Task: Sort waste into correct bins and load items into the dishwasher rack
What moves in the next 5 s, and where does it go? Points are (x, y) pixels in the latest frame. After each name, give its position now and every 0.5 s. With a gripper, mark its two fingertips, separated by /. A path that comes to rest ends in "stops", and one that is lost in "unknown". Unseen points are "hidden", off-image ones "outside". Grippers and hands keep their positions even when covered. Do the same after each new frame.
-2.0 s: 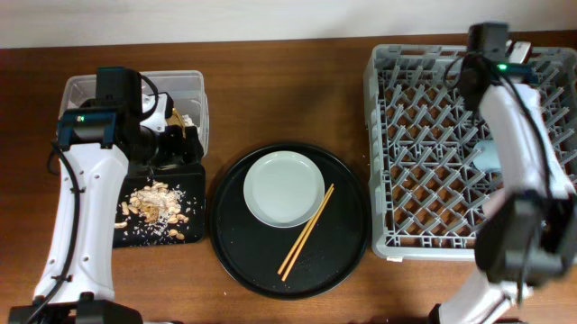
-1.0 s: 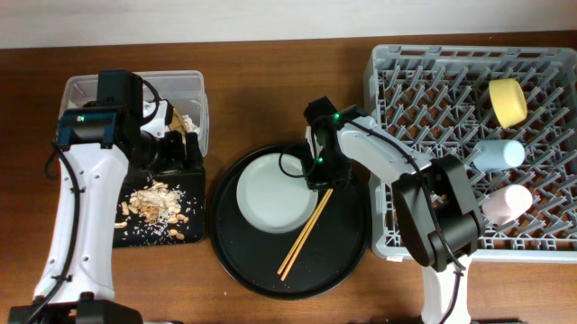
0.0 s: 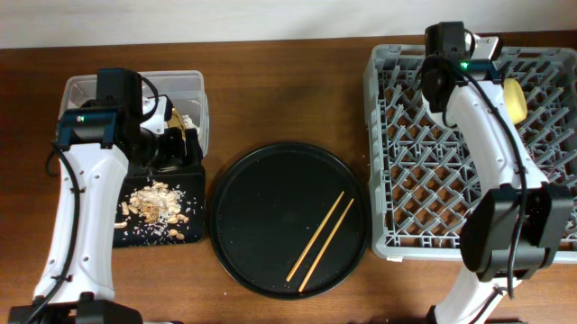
pale grey plate: (448, 93) (449, 109) stops
wooden chopstick: (316, 236) (316, 236) (316, 236) (314, 235) (308, 232) (308, 232) (309, 232) (310, 233) (312, 234) (346, 210) (389, 180)
wooden chopstick: (326, 245) (326, 245) (326, 245) (328, 244) (344, 230) (379, 180) (389, 178) stops
robot's right gripper: (496, 93)/(497, 93) (482, 112)/(482, 112) (380, 151)/(417, 156) (320, 237)/(346, 240) (333, 238)/(335, 239) (396, 166)/(397, 166) (389, 167)/(404, 167) (311, 197)/(333, 197) (308, 227)/(329, 229) (313, 226)/(314, 226) (403, 145)/(404, 145)

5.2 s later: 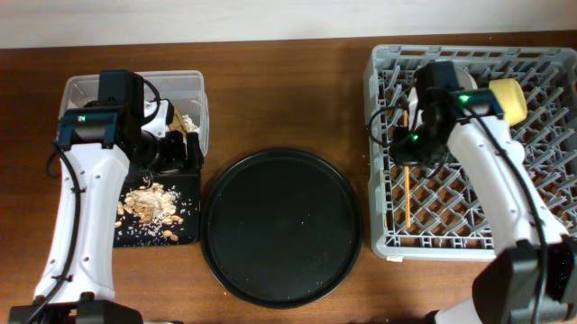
wooden chopstick: (407, 168) (395, 175) (392, 177) stops
robot's left gripper: (157, 169)/(202, 160) (157, 169)/(202, 160) (162, 183)/(208, 175) (158, 206)/(209, 205) (158, 206)/(209, 205) (159, 206)/(209, 205) (159, 207)/(209, 205) (159, 207)/(209, 205) (159, 206)/(209, 205) (146, 210)/(198, 209) (145, 201)/(194, 198)
robot's right gripper: (407, 160)/(408, 160) (391, 162)/(408, 162) (401, 177)/(447, 176) (407, 210)/(456, 208) (415, 215)/(467, 212) (405, 200)/(453, 194) (399, 199)/(444, 196) stops

